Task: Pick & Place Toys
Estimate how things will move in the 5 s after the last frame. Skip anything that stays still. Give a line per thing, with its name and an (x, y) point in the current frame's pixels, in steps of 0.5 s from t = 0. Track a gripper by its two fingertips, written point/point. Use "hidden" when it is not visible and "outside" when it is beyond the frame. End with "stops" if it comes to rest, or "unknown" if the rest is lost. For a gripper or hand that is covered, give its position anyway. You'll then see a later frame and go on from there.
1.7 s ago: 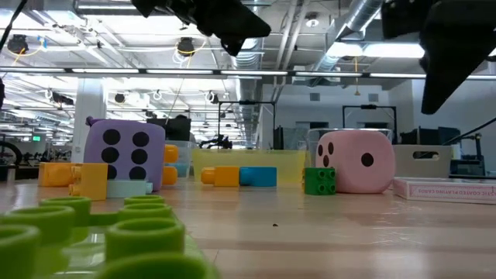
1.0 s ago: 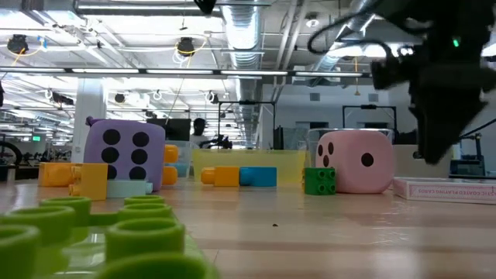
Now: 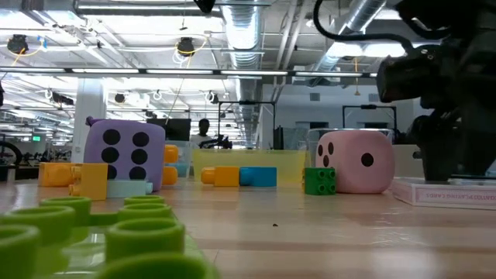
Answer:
pink playing card box: (454, 193) (454, 193) (454, 193) (447, 161) (420, 108) (380, 93) (343, 87) (323, 92) (325, 97) (341, 108) hidden
robot's left gripper: outside outside outside outside outside outside outside outside outside outside (214, 24)/(214, 24)
robot's right gripper: (472, 175)/(434, 190) (482, 186)/(441, 190) (476, 224)/(436, 212) (442, 166)/(420, 169) (397, 64)/(389, 82) (351, 66)/(363, 76) (332, 89)/(347, 95) (303, 88)/(316, 96) (313, 95)/(327, 102) (331, 110)/(345, 115) (336, 115)/(352, 122)

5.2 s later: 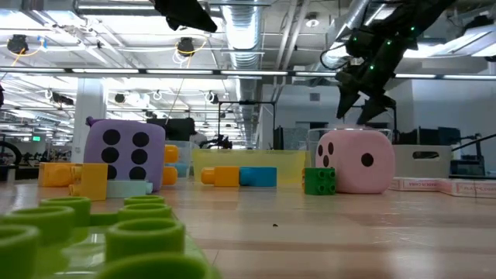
robot's left gripper: (216, 30)/(216, 30) (215, 30)/(215, 30) (216, 30)/(216, 30) (218, 27)/(218, 27) (212, 42)/(212, 42) (195, 78)/(195, 78) (193, 69)/(193, 69) (193, 69)/(193, 69) (192, 70)/(192, 70) (188, 74)/(188, 74) (186, 75)/(186, 75)
robot's right gripper: (336, 118)/(354, 126) (329, 117)/(346, 128) (346, 101)/(356, 113) (391, 122)/(402, 129) (393, 156)/(420, 160) (375, 156)/(405, 161) (382, 184)/(415, 183) (386, 176)/(419, 172) (392, 176)/(425, 171) (387, 177)/(430, 171) (388, 186)/(437, 183)

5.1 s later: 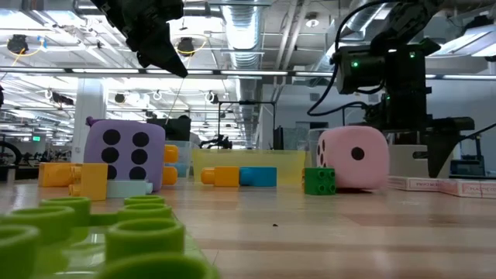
red and white playing card box: (416, 184) (419, 184) (419, 184) (419, 184) (415, 175) (398, 138) (369, 104) (351, 117) (357, 175) stops
pink plush die: (353, 158) (356, 157) (352, 153) (345, 153) stops
robot's right gripper: (389, 186)/(438, 183) (398, 187)/(447, 180) (396, 187)/(445, 181) (391, 188)/(433, 186) (385, 180)/(423, 178) (367, 143)/(401, 141) (345, 96)/(374, 94) (325, 103)/(354, 105) (319, 97)/(348, 102) (337, 104)/(363, 107) (351, 121)/(352, 121)

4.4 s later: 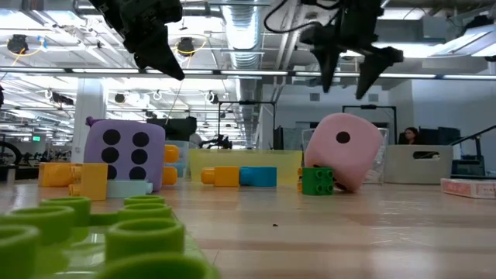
red and white playing card box: (357, 175) (357, 175) (357, 175) (359, 174) (364, 171) stops
robot's left gripper: (183, 78)/(183, 78) (183, 78)/(183, 78) (183, 78)/(183, 78) (182, 79)/(182, 79) (182, 80)/(182, 80) (182, 80)/(182, 80) (182, 79)/(182, 79) (193, 69)/(193, 69) (212, 44)/(212, 44) (219, 31)/(219, 31) (220, 19)/(220, 19)
robot's right gripper: (327, 95)/(357, 101) (349, 120)/(353, 120) (353, 122)/(353, 122) (360, 150)/(360, 150) (357, 144)/(357, 144) (357, 128)/(358, 128) (403, 63)/(403, 63) (483, 65)/(470, 74) (481, 73)/(456, 76) (486, 112)/(467, 122) (458, 148)/(456, 150)

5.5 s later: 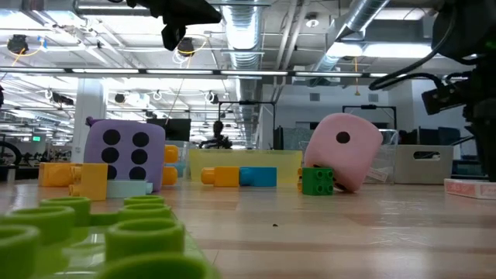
red and white playing card box: (484, 189) (478, 190) (476, 190) (476, 190) (476, 190) (476, 190) (475, 190) (474, 190) (445, 162) (373, 94) (343, 100)
robot's left gripper: (220, 19)/(220, 19) (217, 26)/(217, 26) (217, 26)/(217, 26) (217, 26)/(217, 26) (216, 28)/(216, 28) (211, 35)/(211, 35) (211, 36)/(211, 36) (211, 35)/(211, 35) (211, 36)/(211, 36) (213, 33)/(213, 33) (214, 31)/(214, 31)
robot's right gripper: outside/(493, 176) (467, 152)/(441, 162) (474, 160)/(437, 163) (466, 157)/(432, 161) (466, 156)/(432, 161) (494, 176)/(454, 176) outside/(475, 202) outside/(467, 201) (456, 176)/(432, 174) (347, 81)/(357, 85) (324, 94)/(349, 92)

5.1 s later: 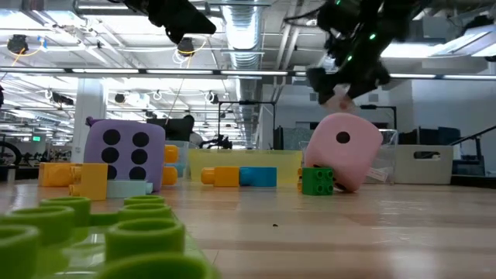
robot's left gripper: (215, 30)/(215, 30) (220, 19)/(220, 19) (225, 6)/(225, 6) (232, 5)/(232, 5) (234, 24)/(234, 24) (233, 3)/(233, 3) outside outside stops
robot's right gripper: (319, 103)/(342, 100) (307, 105)/(331, 104) (338, 56)/(350, 78) (408, 7)/(411, 71) outside outside outside outside outside outside outside

